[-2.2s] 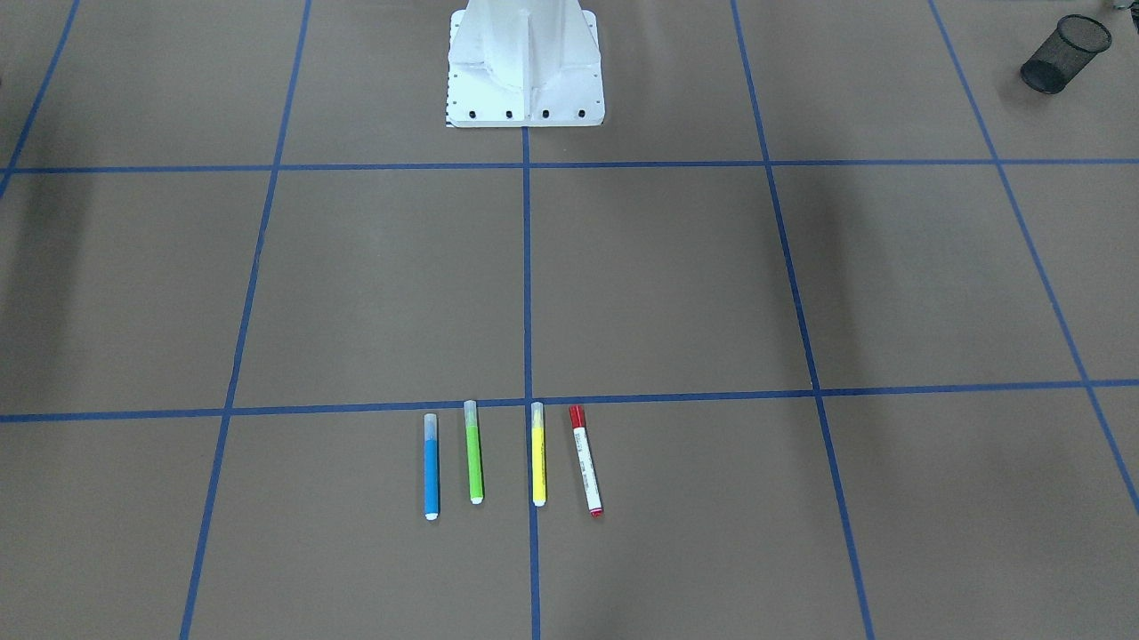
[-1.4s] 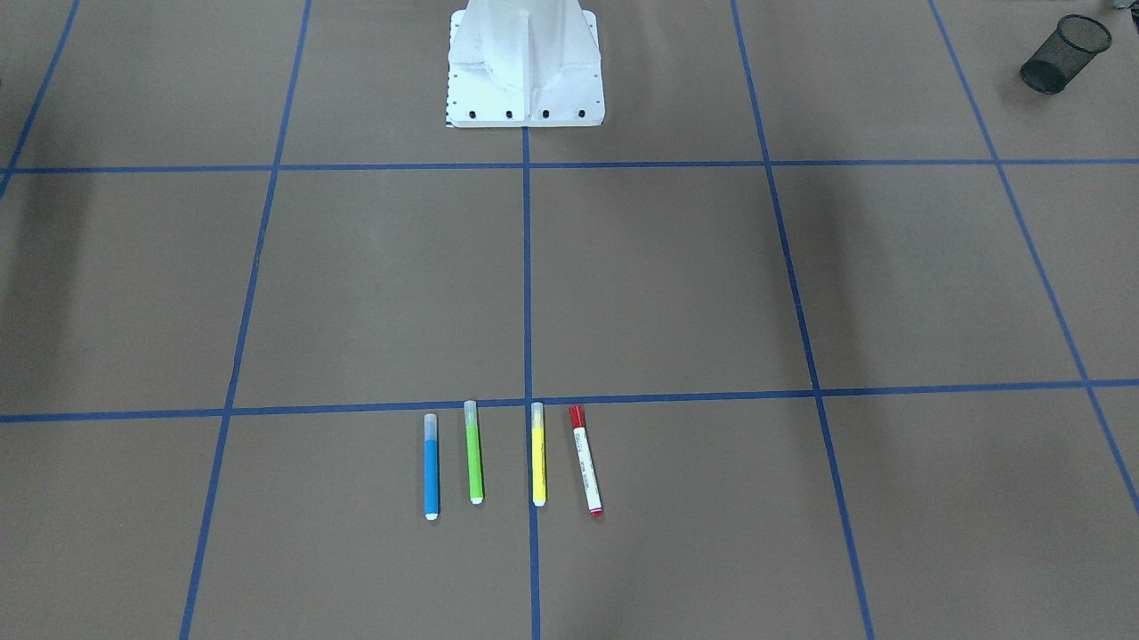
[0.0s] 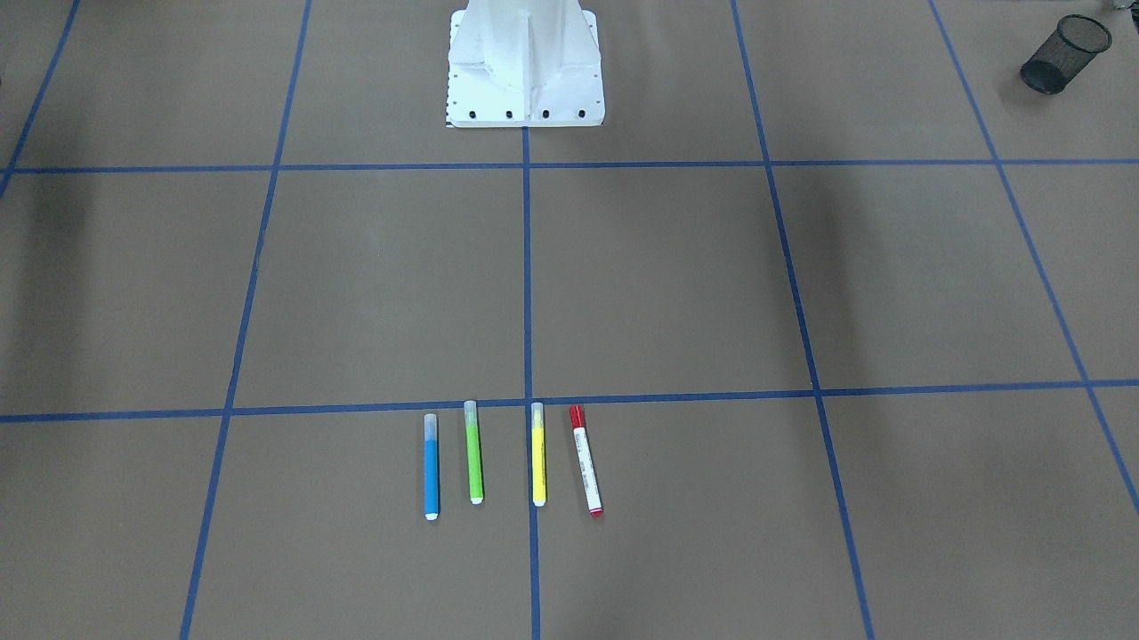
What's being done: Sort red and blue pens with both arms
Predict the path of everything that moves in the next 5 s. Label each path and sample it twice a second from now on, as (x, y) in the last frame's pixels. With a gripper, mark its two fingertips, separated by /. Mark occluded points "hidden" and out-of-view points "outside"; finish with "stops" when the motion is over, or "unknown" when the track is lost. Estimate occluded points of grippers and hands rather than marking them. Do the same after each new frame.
robot's left gripper: outside outside outside (1081, 377)/(1004, 373) (808, 373)/(739, 374) (667, 389)/(597, 392) (616, 398)/(554, 401) (610, 412)/(555, 416) (598, 421)/(556, 424) (593, 432)/(555, 435) (591, 433)/(558, 436)
robot's right gripper: outside outside outside outside (57, 358)/outside (128, 369)/(44, 366) (149, 360)/(67, 359) stops

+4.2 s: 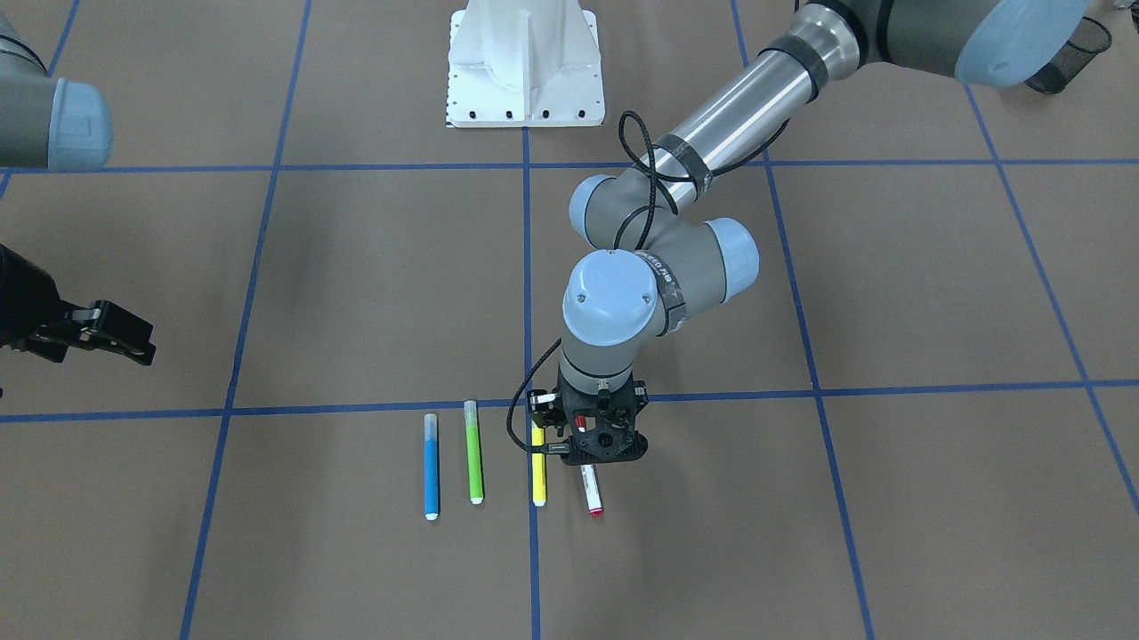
red and white pen: (586, 460) (586, 460) (586, 460) (586, 460) (586, 460) (586, 460) (594, 470) (619, 479) (685, 489) (750, 501) (802, 514)
robot's left gripper: (596, 427)/(555, 430) (590, 433)/(557, 435) (590, 433)/(558, 435) (589, 431)/(558, 433) (586, 428)/(557, 430) (582, 428)/(559, 429) (573, 429)/(562, 431) (608, 439)/(596, 441) (660, 443)/(648, 446) (745, 452)/(734, 455) (784, 462)/(772, 465)
robot's right gripper: (150, 358)/(69, 357) (151, 358)/(70, 356) (151, 358)/(70, 356) (150, 358)/(69, 356) (149, 358)/(69, 357) (146, 359)/(66, 357) (143, 360)/(62, 357) (143, 357)/(62, 356) (213, 353)/(130, 357) (328, 387)/(249, 393) (423, 433)/(350, 437)

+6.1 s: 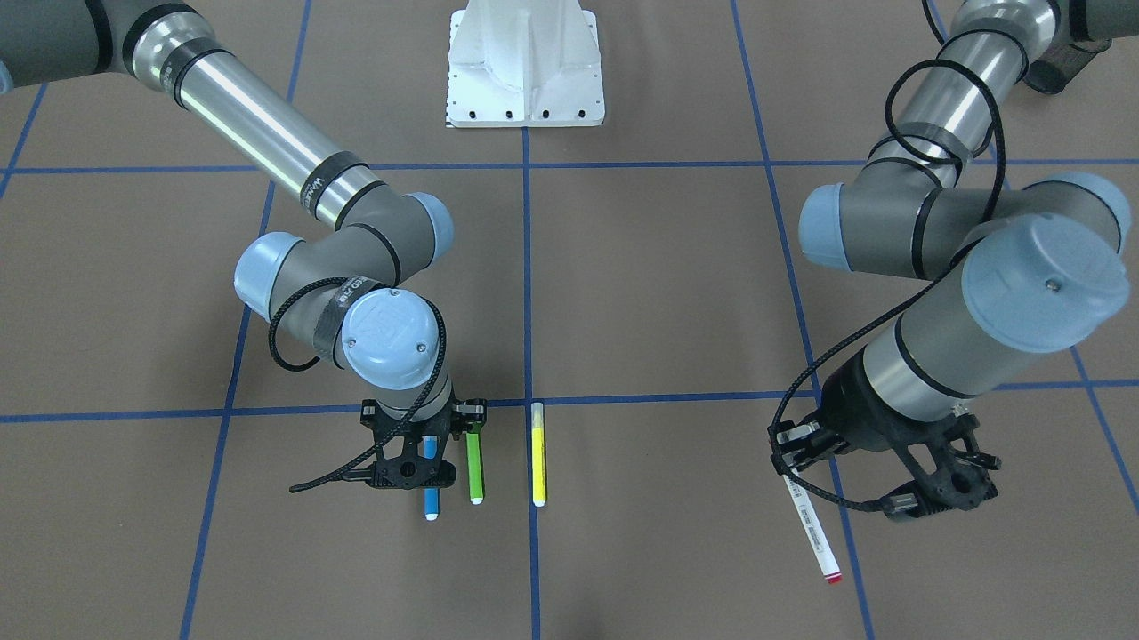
red and white pen: (810, 519) (810, 519) (810, 519) (810, 519) (810, 519) (810, 519) (810, 519) (810, 519) (810, 519) (831, 505) (894, 465)
blue pen: (431, 468) (431, 468) (431, 468) (431, 468) (431, 468) (431, 468) (431, 468) (431, 468) (431, 468) (409, 466) (347, 460)
robot's right gripper: (462, 434)/(409, 436) (446, 439)/(414, 440) (445, 442)/(416, 444) (451, 442)/(421, 443) (450, 441)/(422, 442) (449, 441)/(421, 442) (447, 441)/(420, 442) (443, 441)/(423, 442) (442, 440)/(426, 441) (444, 440)/(431, 441) (429, 431)/(416, 431)

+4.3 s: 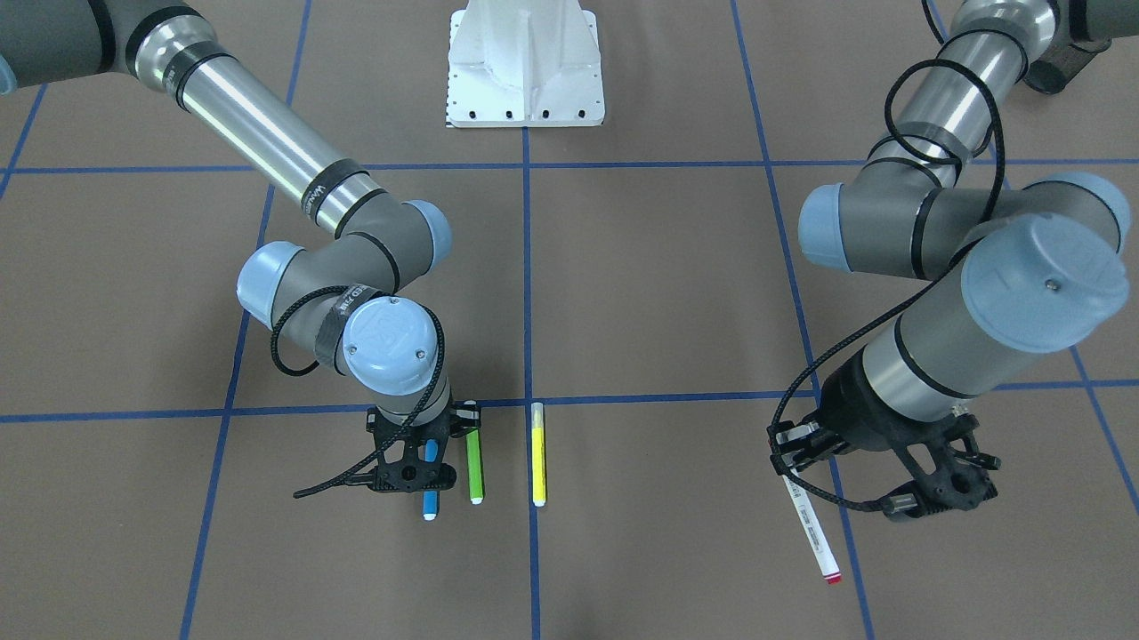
red and white pen: (810, 519) (873, 479) (936, 439) (999, 394) (1061, 333) hidden hidden hidden hidden hidden hidden
blue pen: (431, 468) (368, 462) (306, 456) (235, 442) (130, 394) hidden hidden hidden hidden hidden hidden
robot's left gripper: (788, 464)/(776, 466) (792, 463)/(780, 465) (867, 429)/(856, 431) (982, 354)/(973, 356) (1047, 293)/(1038, 295) (1082, 274)/(1073, 275) (1117, 271)/(1107, 271) outside outside outside outside
robot's right gripper: (441, 440)/(429, 441) (442, 435)/(429, 435) (366, 426)/(351, 426) (256, 409)/(242, 407) (157, 352)/(144, 351) (25, 343)/(8, 345) outside outside outside outside outside

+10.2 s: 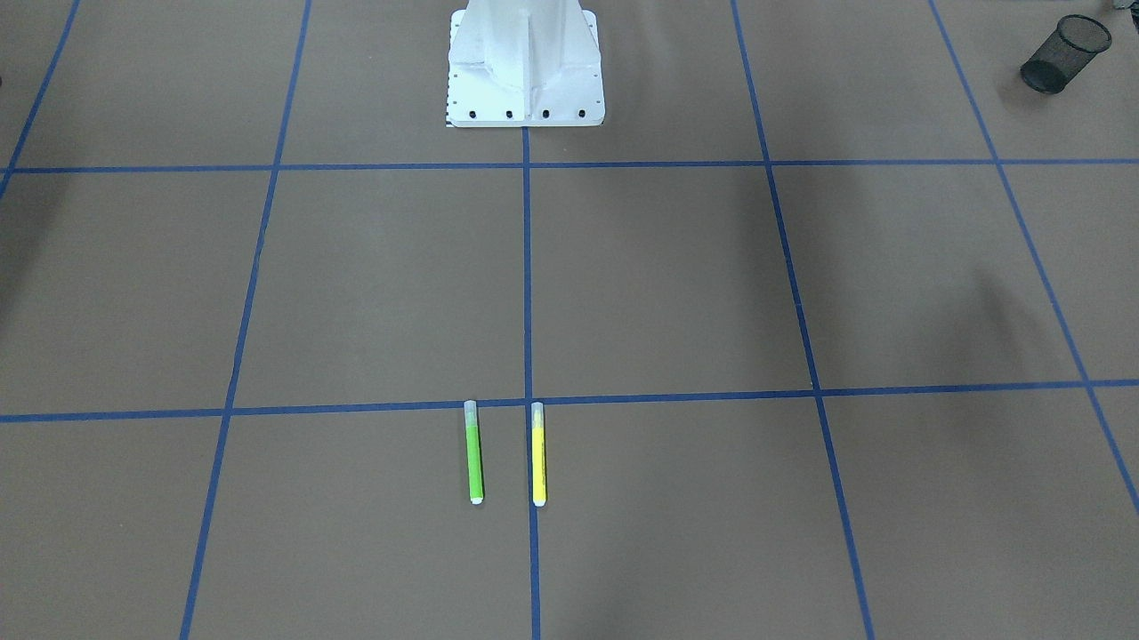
red and white pen: hidden hidden hidden (1123, 23) (1112, 15) (1101, 8) (1096, 5) (1094, 5) (1092, 5) (1098, 7) (1102, 7)
robot's left gripper: outside outside (1137, 23)/(1130, 25) outside outside outside outside outside outside outside outside

